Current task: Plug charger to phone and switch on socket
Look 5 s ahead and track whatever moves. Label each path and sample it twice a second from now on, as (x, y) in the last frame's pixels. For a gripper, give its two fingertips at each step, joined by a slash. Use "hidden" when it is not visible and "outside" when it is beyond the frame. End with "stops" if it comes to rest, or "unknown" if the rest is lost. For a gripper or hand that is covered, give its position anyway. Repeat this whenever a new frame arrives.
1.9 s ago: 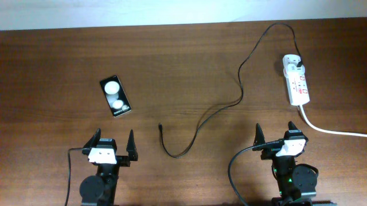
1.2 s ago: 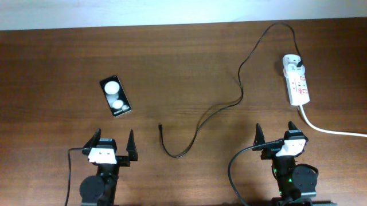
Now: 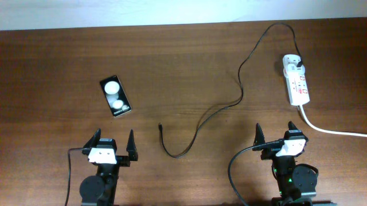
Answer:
robot's left gripper: (100, 129)/(131, 130) (100, 129)/(131, 130) (100, 129)/(131, 130) (100, 129)/(133, 135) (101, 106)/(133, 108) (126, 107)/(126, 107) (103, 74)/(127, 69) (104, 92)/(129, 86) (99, 97)/(123, 90) stops

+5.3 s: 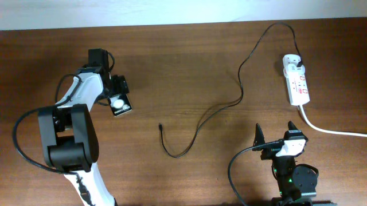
black smartphone: (116, 96) (118, 95) (120, 94) (124, 95) (132, 98) (138, 101) (145, 109) stops
robot's left gripper: (100, 97)/(124, 90) (107, 98)/(130, 90) (108, 98)/(131, 90) (117, 96)/(140, 90) (126, 105)/(147, 102) (131, 111)/(151, 109) (137, 119)/(158, 117) (136, 119)/(161, 117) (134, 110)/(159, 109) stops

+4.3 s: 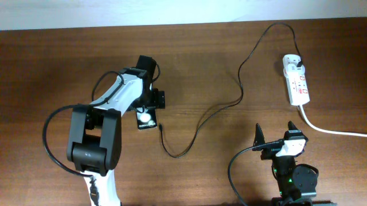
black smartphone: (145, 109) (146, 109) (147, 110) (146, 110) (146, 110) (146, 110) (146, 109) (142, 103) (138, 97) (147, 96) (160, 98)
robot's left gripper: (136, 108)/(160, 106) (137, 110)/(159, 107) (137, 110)/(159, 107) (137, 112)/(160, 107) (138, 112)/(157, 108) (138, 112)/(158, 108) (137, 112)/(159, 107) (139, 111)/(157, 108) (133, 108)/(152, 103) (143, 96)/(159, 90) (156, 99)/(168, 94)

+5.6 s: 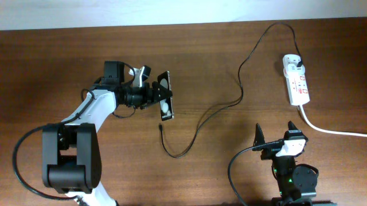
black smartphone: (166, 96) (166, 96) (166, 96) (166, 96) (166, 96) (169, 90) (167, 79) (153, 70) (151, 67) (150, 64) (154, 70)
robot's left gripper: (161, 98)/(171, 93) (161, 98)/(171, 93) (161, 98)/(171, 93) (161, 98)/(171, 93) (161, 98)/(171, 93) (162, 98)/(172, 93) (170, 80)/(170, 83) (163, 66)/(163, 78) (164, 65)/(164, 79) (160, 61)/(160, 71) (162, 69)/(162, 70)
robot's right gripper: (258, 124)/(288, 122) (248, 129)/(274, 124) (242, 94)/(267, 93) (172, 112)/(187, 108) (163, 102)/(176, 99) (170, 104)/(170, 104) (168, 90)/(168, 90) (159, 81)/(159, 81) (161, 78)/(161, 78) (160, 73)/(160, 73) (161, 83)/(162, 72)

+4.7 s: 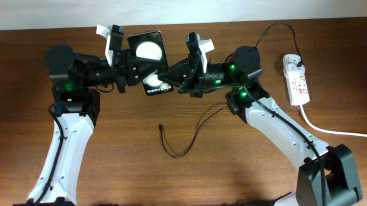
black smartphone: (150, 63) (157, 75) (147, 92) (144, 96) (143, 97) (143, 97) stops
robot's left gripper: (159, 63)/(160, 64) (164, 74)/(164, 74) (152, 89)/(152, 88) (146, 96)/(146, 96) (146, 95)/(146, 95) (145, 95)/(146, 94) (145, 95)/(146, 94) (145, 95)/(146, 94) (145, 95)/(146, 94) (145, 95)/(146, 95) (146, 90)/(147, 90)
robot's right gripper: (160, 75)/(160, 74) (168, 88)/(171, 79) (182, 111)/(197, 109) (167, 133)/(189, 124) (165, 127)/(182, 122) (157, 136)/(168, 132) (159, 135)/(164, 133) (173, 140)/(180, 138) (172, 138)/(177, 136) (182, 142)/(182, 142) (162, 136)/(162, 136)

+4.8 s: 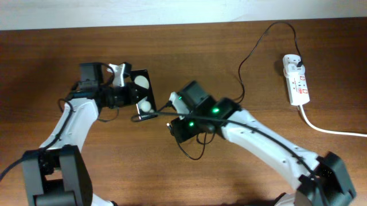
black smartphone: (143, 94) (143, 94) (143, 94) (143, 95) (144, 100) (144, 102) (146, 103) (147, 102) (145, 100) (143, 99) (140, 98)
black charger cable: (243, 94) (239, 95) (235, 95) (232, 95) (232, 95) (232, 96) (231, 97) stops
robot's left gripper: (148, 92)/(148, 92) (149, 89)/(149, 89) (149, 88)/(149, 88) (149, 92)/(149, 92) (150, 98)/(150, 98) (149, 98)/(149, 98) (149, 98)/(149, 98) (153, 99)/(153, 99) (154, 97)/(154, 97) (145, 94)/(145, 94) (145, 94)/(145, 94)
robot's right gripper: (172, 133)/(172, 133) (159, 141)/(159, 141) (160, 135)/(160, 135) (159, 135)/(159, 135) (160, 138)/(160, 137) (161, 140)/(161, 140) (157, 145)/(157, 145) (157, 143)/(157, 143) (154, 140)/(154, 140) (152, 137)/(153, 137) (152, 137)/(152, 137)

